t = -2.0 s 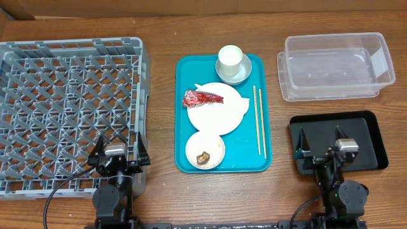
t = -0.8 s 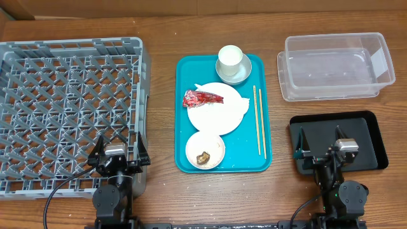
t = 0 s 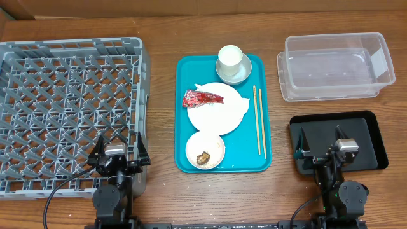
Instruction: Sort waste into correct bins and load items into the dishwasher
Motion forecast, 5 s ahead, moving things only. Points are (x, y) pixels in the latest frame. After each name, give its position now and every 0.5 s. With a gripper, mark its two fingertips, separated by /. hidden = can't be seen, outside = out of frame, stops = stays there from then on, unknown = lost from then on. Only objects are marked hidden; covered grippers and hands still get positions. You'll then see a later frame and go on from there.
red wrapper: (202, 99) (202, 99) (202, 99) (202, 99) (202, 99) (202, 99) (202, 99) (202, 99) (202, 99) (201, 101) (212, 93)
robot's right gripper: (301, 129)/(336, 127) (300, 128)/(335, 124) (282, 166)/(309, 133) (310, 131)/(337, 108) (263, 70)/(279, 57) (224, 75)/(240, 87) (215, 93)/(231, 102) (217, 90)/(233, 100) (213, 95)/(227, 103) (215, 99)/(221, 101) (221, 99)/(221, 99)

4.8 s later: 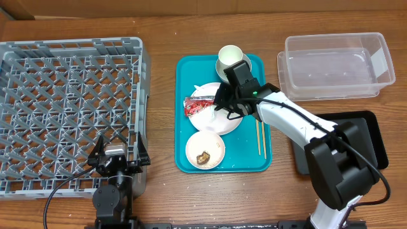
red wrapper: (201, 105) (228, 74) (317, 52) (322, 66) (324, 71) stops
white paper napkin: (228, 107) (228, 107) (228, 107) (228, 107) (228, 107) (228, 107) hidden (225, 97) (295, 66) (320, 61) (320, 60)
robot's right gripper: (218, 101)/(219, 101) (233, 73)/(233, 73) (342, 64)/(342, 64) (356, 55)/(363, 72) (297, 57)/(308, 72) (210, 91)/(237, 98) (203, 114)/(214, 115) (210, 106)/(210, 106) (311, 36)/(311, 36) (321, 33)/(338, 50) (255, 53)/(272, 64)

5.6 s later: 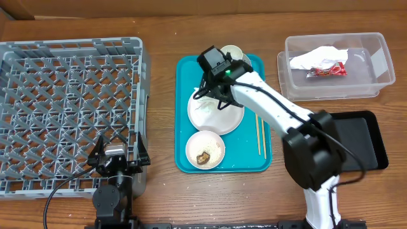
white paper napkin: (207, 101) (214, 98) (251, 64) (303, 55) (331, 63) stops
robot's left gripper: (104, 137)/(138, 134) (104, 137)/(138, 134) (104, 137)/(138, 134) (104, 137)/(138, 134) (104, 137)/(138, 134) (104, 137)/(138, 134) (102, 136)/(138, 134) (129, 125)/(167, 144) (137, 104)/(170, 123) (168, 91)/(190, 93) (201, 83)/(233, 95)
robot's right gripper: (208, 90)/(235, 97) (222, 99)/(223, 100) (245, 61)/(246, 61) (336, 27)/(343, 35) (317, 26)/(341, 49) outside outside stops

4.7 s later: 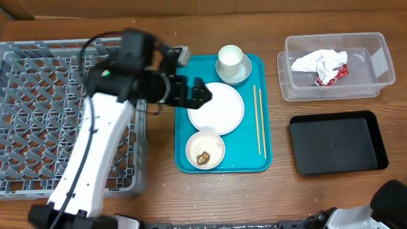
large white plate: (216, 109) (216, 109) (216, 109) (216, 109) (216, 109) (215, 109) (215, 106) (209, 86) (149, 63) (124, 61) (99, 59)
robot's left gripper: (184, 94)/(213, 98) (220, 92)/(250, 102) (226, 113)/(256, 119) (232, 106)/(261, 115) (233, 114)/(253, 120) (237, 117)/(242, 118) (244, 113)/(244, 113) (246, 93)/(246, 93) (161, 43)/(161, 43) (110, 50)/(110, 50) (102, 53)/(102, 53)

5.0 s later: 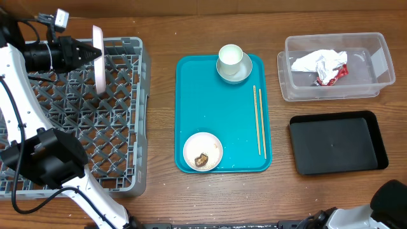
large white plate: (99, 59) (100, 66) (97, 77) (97, 81) (97, 81) hidden hidden (97, 81) stops
robot's left gripper: (102, 53)/(102, 53) (103, 60)/(103, 60) (89, 65)/(93, 62) (70, 64)/(77, 50) (106, 49)/(131, 49) (203, 79)/(234, 93) (219, 95)/(248, 108) (119, 53)/(160, 51) (17, 77)/(54, 50) (11, 78)/(49, 50) (6, 81)/(46, 53)
robot's right gripper: outside outside outside outside outside outside outside outside outside outside (295, 44)/(325, 58)

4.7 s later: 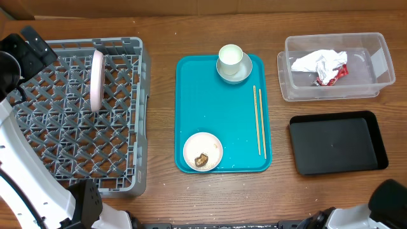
robot's left gripper: (7, 79)/(46, 51) (5, 82)/(43, 54) (5, 82)/(43, 55) (6, 82)/(44, 55) (6, 82)/(44, 55) (6, 82)/(44, 55) (6, 81)/(44, 55) (10, 80)/(47, 53) (77, 56)/(104, 37) (146, 128)/(175, 126) (195, 147)/(220, 150)
robot's right gripper: (403, 38)/outside (257, 46)/(291, 50) (216, 52)/(247, 50) (211, 53)/(232, 53) (200, 62)/(223, 59) (227, 52)/(260, 57) (188, 108)/(220, 108) (272, 59)/(303, 74) (330, 51)/(357, 74) stops

